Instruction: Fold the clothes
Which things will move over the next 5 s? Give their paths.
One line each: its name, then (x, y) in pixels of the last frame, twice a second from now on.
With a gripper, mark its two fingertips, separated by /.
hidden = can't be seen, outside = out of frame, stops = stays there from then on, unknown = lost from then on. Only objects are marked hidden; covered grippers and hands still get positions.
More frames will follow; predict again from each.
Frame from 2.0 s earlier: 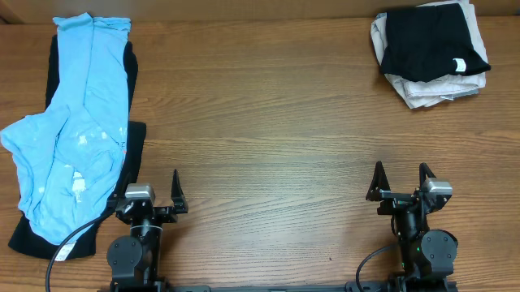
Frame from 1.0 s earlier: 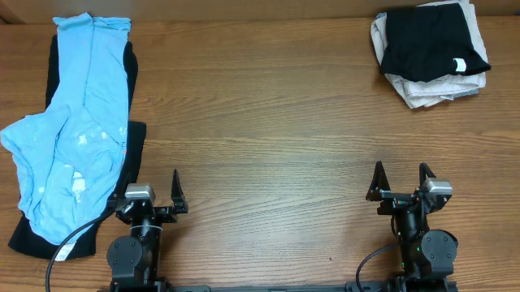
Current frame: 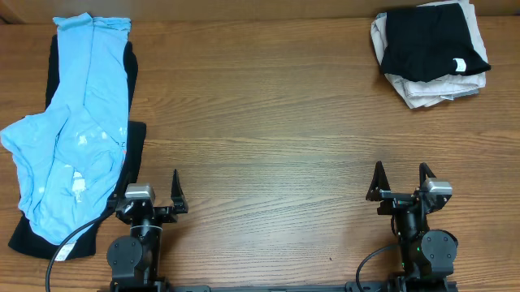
robot's left gripper: (131, 173)/(175, 171) (131, 173)/(175, 171) (131, 173)/(175, 171) (133, 172)/(177, 171) (127, 172)/(174, 171) (130, 137)/(176, 135) (126, 116)/(168, 110) (74, 164)/(102, 141) (77, 185)/(96, 168) (83, 173)/(89, 168) (86, 175)/(92, 169)
robot's right gripper: (379, 163)/(421, 165) (379, 163)/(421, 165) (380, 162)/(423, 164) (372, 162)/(416, 155) (370, 153)/(413, 142) (362, 87)/(403, 81) (321, 52)/(342, 48) (305, 67)/(323, 70) stops

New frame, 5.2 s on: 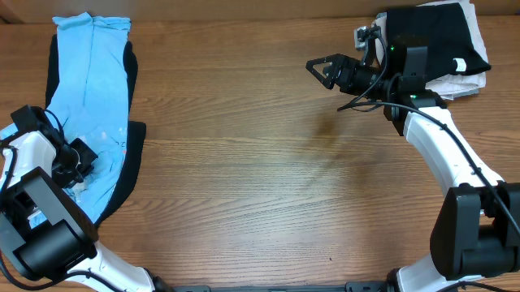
light blue t-shirt: (74, 134) (77, 123) (99, 93) (159, 72) (231, 78) (255, 78) (251, 74) (251, 73) (256, 68) (261, 64) (267, 89)
robot's left gripper: (90, 172)/(90, 172) (74, 133)/(74, 133) (97, 66)/(98, 66) outside outside outside outside outside outside outside outside
robot's right gripper: (308, 66)/(324, 69) (309, 67)/(324, 71) (313, 71)/(327, 76) (347, 76)/(364, 81) (341, 104)/(365, 103) (283, 121)/(306, 114) (236, 115)/(266, 116) (225, 101)/(245, 104) (238, 104)/(238, 104) (325, 88)/(325, 88) (412, 102)/(412, 102)

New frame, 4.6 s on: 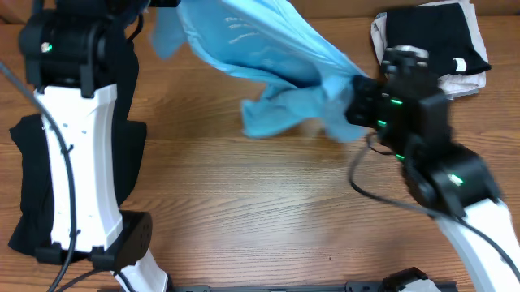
light blue t-shirt: (272, 58) (266, 97) (260, 135) (260, 126) (262, 125) (264, 128) (264, 128) (264, 128) (265, 127) (279, 125) (302, 126)
robot's left gripper: outside outside (89, 23)/(90, 23) outside (165, 14)/(204, 16) (156, 36)/(200, 37) (147, 48)/(194, 49) (147, 44)/(193, 45) (155, 47)/(198, 48) (155, 39)/(199, 42) (158, 35)/(201, 41)
robot's right gripper: (358, 83)/(358, 83) (423, 110)/(423, 110) (447, 127)/(447, 127) (364, 59)/(364, 59) (332, 51)/(368, 55) (334, 72)/(374, 77) (307, 156)/(343, 160) (315, 208)/(341, 214) (324, 222)/(325, 223) (365, 188)/(365, 188) (436, 184)/(438, 188)

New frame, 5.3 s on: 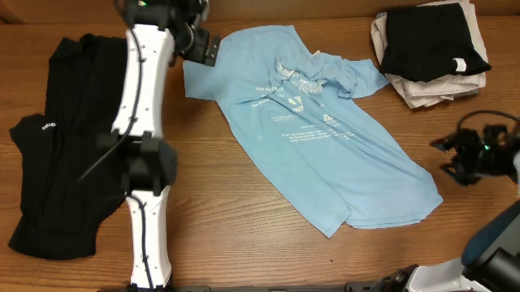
light blue t-shirt: (307, 127) (307, 127) (307, 127) (307, 127) (307, 127) (302, 129) (295, 131) (271, 133) (257, 135) stops
robot's left gripper: (177, 48)/(214, 56) (177, 59)/(209, 69) (176, 46)/(206, 58) (184, 58)/(206, 67) (191, 67)/(200, 71) (174, 89)/(174, 89) (141, 119)/(141, 119) (110, 71)/(110, 71) (117, 85)/(117, 85) stops
robot's right gripper: (430, 144)/(441, 165) (386, 130)/(403, 144) (372, 132)/(390, 142) (372, 131)/(390, 141) (372, 131)/(390, 141) (370, 133)/(386, 142) (333, 135)/(350, 141) (332, 138)/(350, 145) (300, 193)/(319, 196) (284, 231)/(305, 231) (286, 237)/(306, 234)

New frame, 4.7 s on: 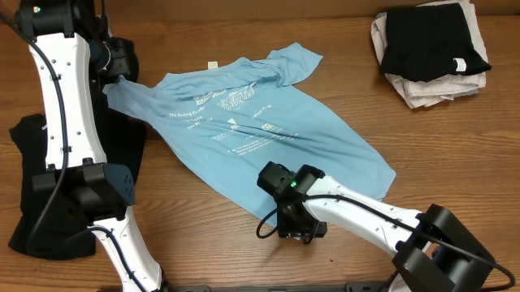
light blue t-shirt: (258, 135) (258, 134) (258, 133) (264, 115) (227, 85) (221, 118) (218, 64) (210, 16) (218, 19) (243, 33) (246, 30)
robot's left gripper: (116, 81)/(117, 81) (116, 81)/(117, 81) (117, 82)/(117, 82) (103, 55)/(103, 55) outside outside outside outside outside outside outside
robot's right gripper: (289, 234)/(309, 233) (287, 239)/(305, 236) (299, 235)/(299, 235) (368, 124)/(368, 125) (467, 76)/(468, 76) (462, 49)/(462, 49) outside outside outside outside outside

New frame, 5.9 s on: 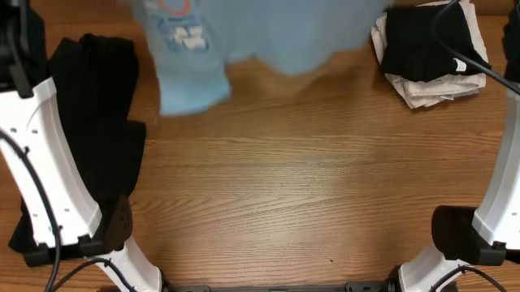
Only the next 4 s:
light blue t-shirt: (252, 24) (243, 31) (249, 55) (259, 88) (264, 122) (268, 146) (267, 138) stops
robot's left gripper: outside outside (106, 44)/(106, 43) (113, 78)/(113, 78) (131, 166)/(131, 166) (131, 202)/(131, 202) (137, 157)/(137, 157) (165, 127)/(165, 127) (166, 120)/(166, 120)
robot's right gripper: outside outside (427, 39)/(428, 39) (428, 86)/(429, 86) (420, 188)/(420, 188) (417, 209)/(417, 209) (406, 183)/(406, 183) (394, 163)/(394, 163) (390, 156)/(390, 156)

